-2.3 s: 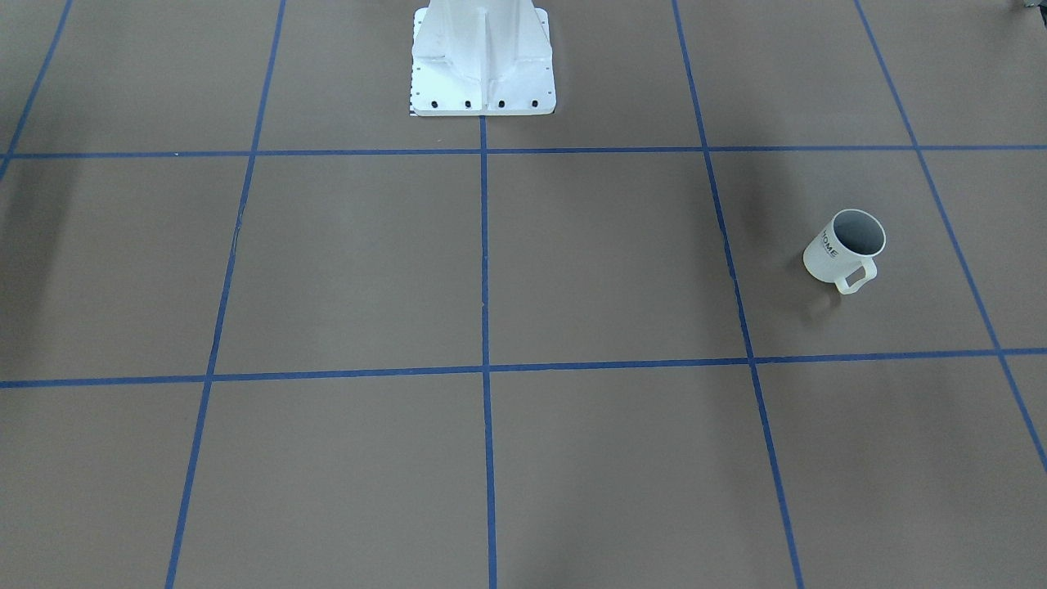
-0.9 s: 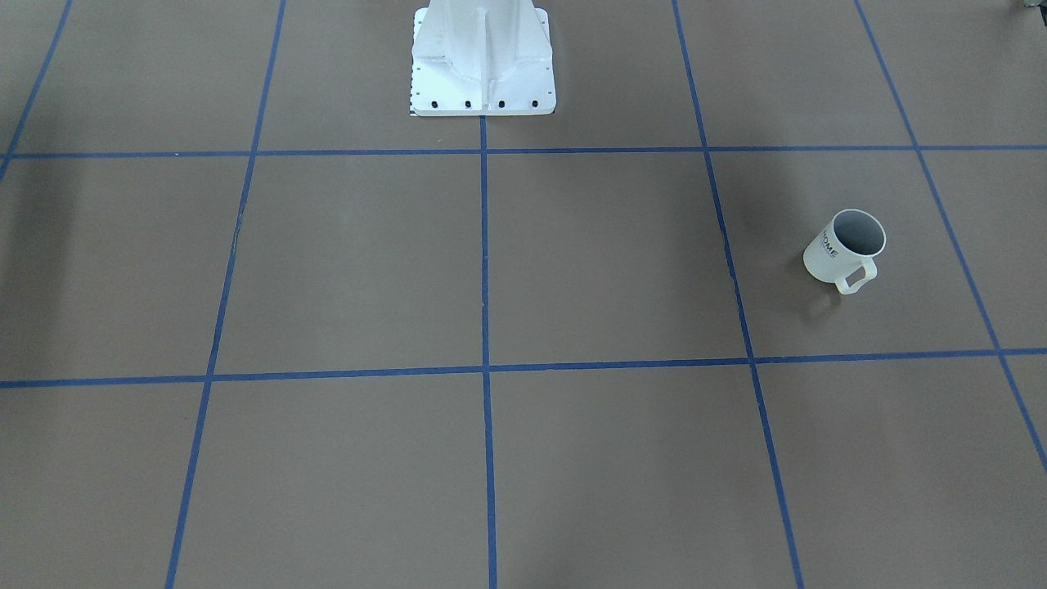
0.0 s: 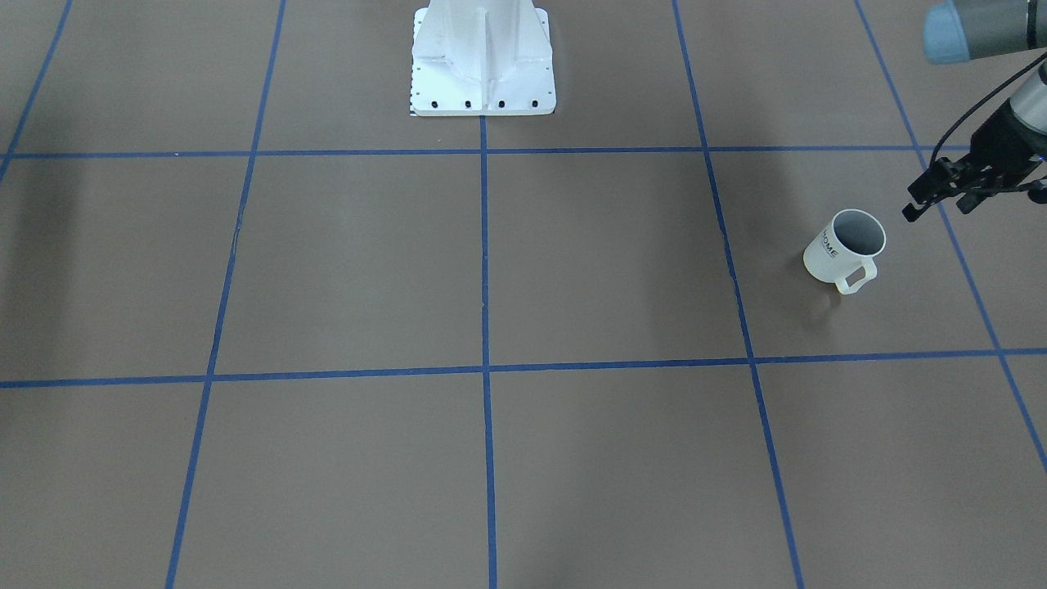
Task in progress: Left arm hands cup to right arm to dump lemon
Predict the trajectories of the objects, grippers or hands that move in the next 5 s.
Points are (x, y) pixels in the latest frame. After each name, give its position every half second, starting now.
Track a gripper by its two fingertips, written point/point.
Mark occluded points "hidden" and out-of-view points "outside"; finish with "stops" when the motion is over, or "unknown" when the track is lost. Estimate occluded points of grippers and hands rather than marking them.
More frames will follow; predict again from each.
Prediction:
white HOME mug: (844, 250) (844, 250) (844, 250) (843, 255) (842, 262) (841, 269) (776, 298) (697, 333) (618, 368) (565, 349) (514, 327)
robot's left gripper: (956, 212)/(905, 219) (917, 217)/(867, 225) (901, 227)/(853, 235) (889, 239)/(852, 245) (863, 240)/(861, 240) (869, 251)/(867, 252) (845, 280)/(843, 281) (782, 317)/(781, 319) (641, 344)/(640, 346) (593, 336)/(591, 339) (540, 316)/(538, 318)
robot's right gripper: outside outside outside outside outside outside (1, 313)/outside (201, 332)/(116, 375) (363, 285)/(297, 331) (447, 245)/(390, 289) (460, 249)/(404, 290)

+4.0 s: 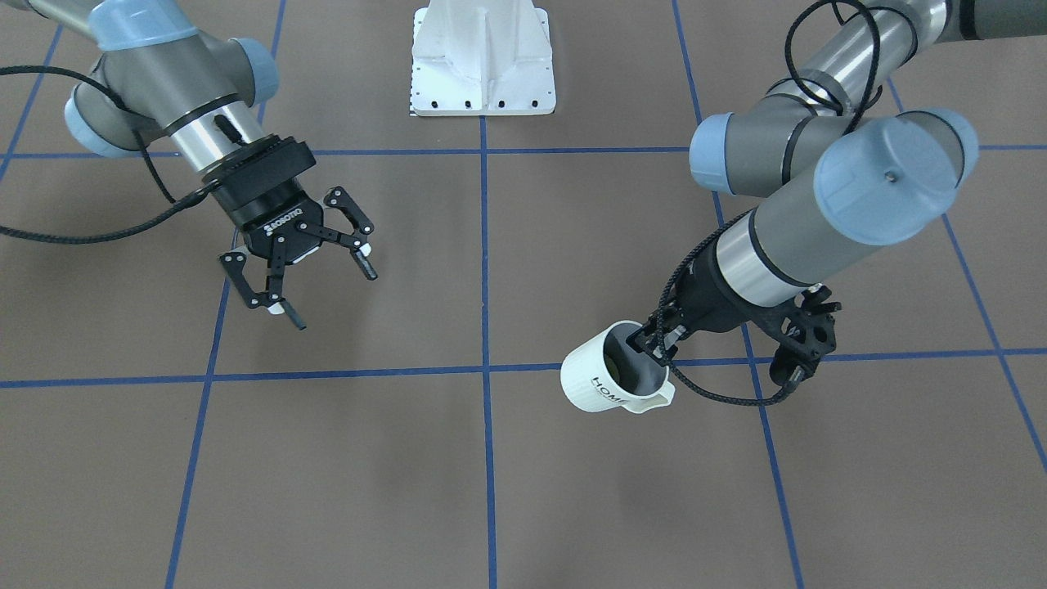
white HOME mug: (613, 370) (562, 348) (511, 325) (465, 304) (454, 291) (444, 278) (435, 271) (429, 269) (423, 267) (315, 273) (154, 283)
greenish lemon: hidden hidden hidden (460, 304) (449, 292) (439, 279) (430, 273) (424, 272) (418, 272) (317, 278) (166, 289)
robot's left gripper: (637, 344)/(636, 346) (591, 336)/(590, 338) (537, 314)/(535, 316) (491, 281)/(488, 283) (475, 268)/(473, 270) (468, 254)/(465, 255) (466, 251)/(463, 252) (474, 235)/(453, 246) (508, 225)/(450, 254) (563, 263)/(510, 300) (591, 283)/(541, 324)
robot's right gripper: (370, 282)/(304, 328) (449, 244)/(392, 288) (460, 249)/(404, 290) (462, 252)/(406, 292) (461, 255)/(405, 295) (461, 257)/(405, 297) (462, 257)/(406, 296) (460, 263)/(409, 297) (454, 262)/(402, 296) (389, 267)/(331, 299) (228, 290)/(151, 314)

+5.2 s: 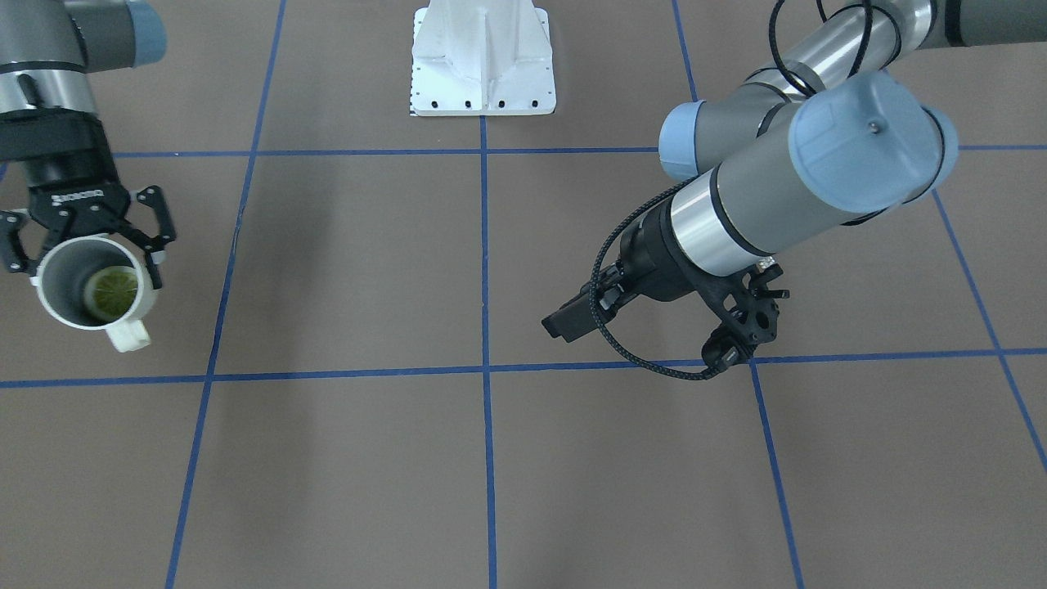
robot's left gripper: (598, 287)/(550, 328) (620, 294)/(575, 337) (622, 291)/(576, 334) (621, 290)/(576, 333) (628, 295)/(584, 338) (634, 297)/(590, 341) (635, 297)/(591, 342) (633, 293)/(587, 336) (631, 288)/(584, 330) (625, 285)/(576, 326) (619, 283)/(569, 324)
robot's right gripper: (151, 292)/(66, 311) outside outside outside outside outside outside outside outside outside outside

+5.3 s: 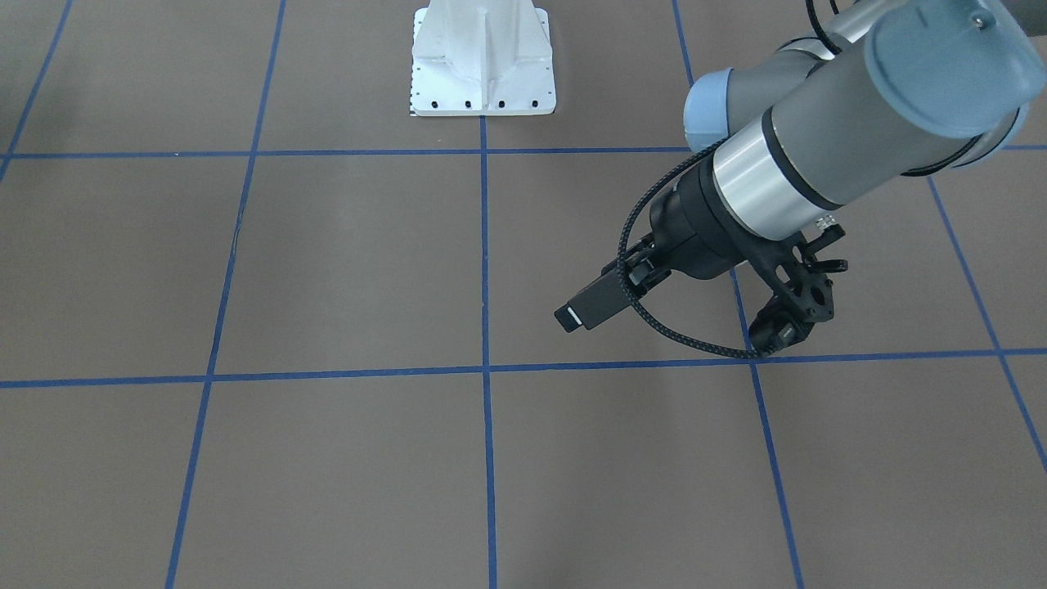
robot's left gripper: (614, 281)/(564, 321) (613, 282)/(562, 323) (615, 284)/(564, 325) (614, 284)/(563, 325) (613, 283)/(562, 324) (611, 282)/(559, 323) (611, 284)/(560, 325) (610, 284)/(559, 325) (608, 284)/(557, 324) (619, 296)/(566, 332) (637, 306)/(585, 340)

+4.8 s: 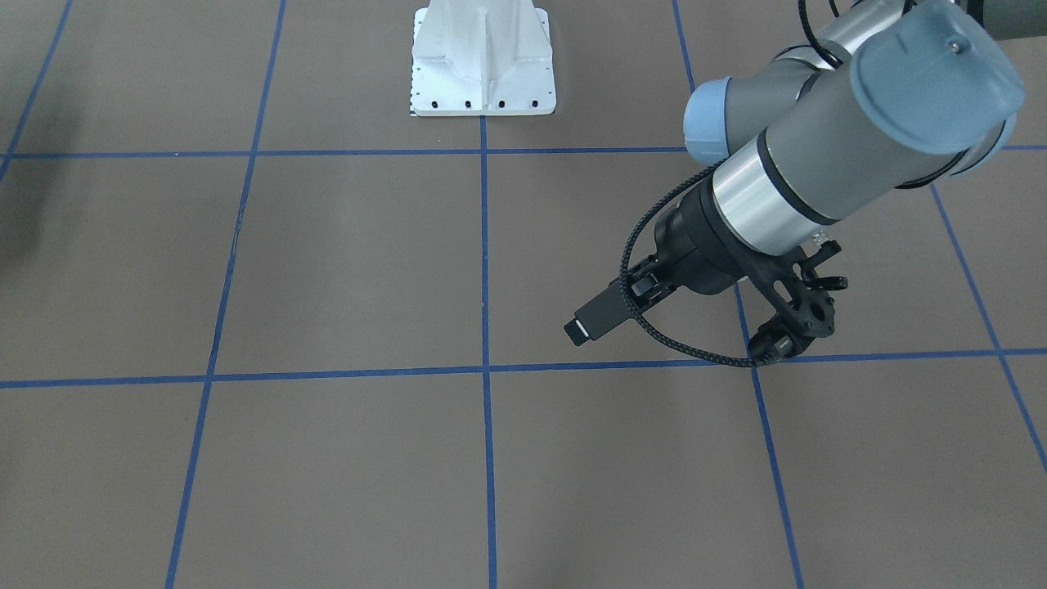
white HOME mug: hidden hidden hidden hidden (263, 365) (311, 340) (344, 323) (369, 309) (383, 301) stops
robot's left gripper: (626, 301)/(573, 336) (644, 309)/(592, 343) (664, 319)/(612, 348) (668, 323)/(617, 353) (642, 314)/(588, 341) (608, 297)/(552, 320) (553, 271)/(490, 285) (529, 282)/(463, 293) (507, 291)/(438, 302) (487, 296)/(423, 305) (465, 284)/(410, 290)
robot's right gripper: outside outside outside (80, 464)/outside (253, 402)/(168, 406) (343, 355)/(268, 354) (381, 337)/(311, 332) (398, 324)/(332, 318) (407, 318)/(342, 311) stops

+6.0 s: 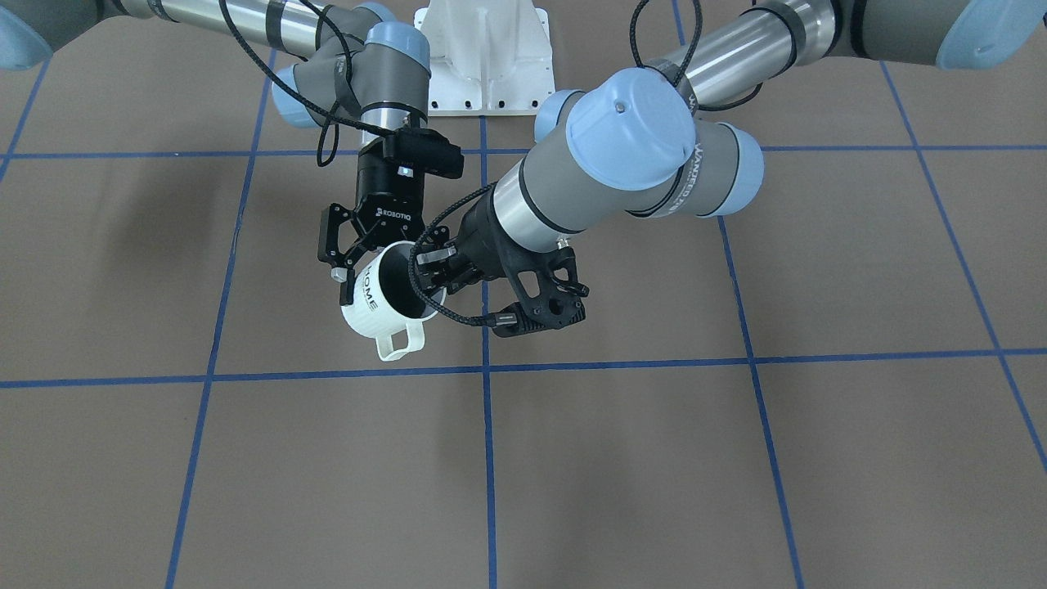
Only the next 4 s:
white HOME mug: (391, 296) (392, 296) (398, 304) (405, 314) (506, 377) (631, 446) (793, 475) (876, 416) (920, 314)
robot's left gripper: (445, 288)/(423, 291) (442, 291)/(425, 293) (436, 293)/(433, 293) (445, 303)/(442, 303) (495, 342)/(492, 343) (671, 425)/(669, 426) (846, 461)/(844, 462) (954, 406)/(951, 407) (968, 307)/(965, 307)
robot's right gripper: (415, 313)/(350, 307) (415, 313)/(351, 307) (424, 307)/(351, 301) (424, 307)/(351, 300) (425, 303)/(352, 297) (413, 319)/(330, 328) (338, 356)/(250, 383) (269, 327)/(187, 351) (150, 303)/(72, 316)

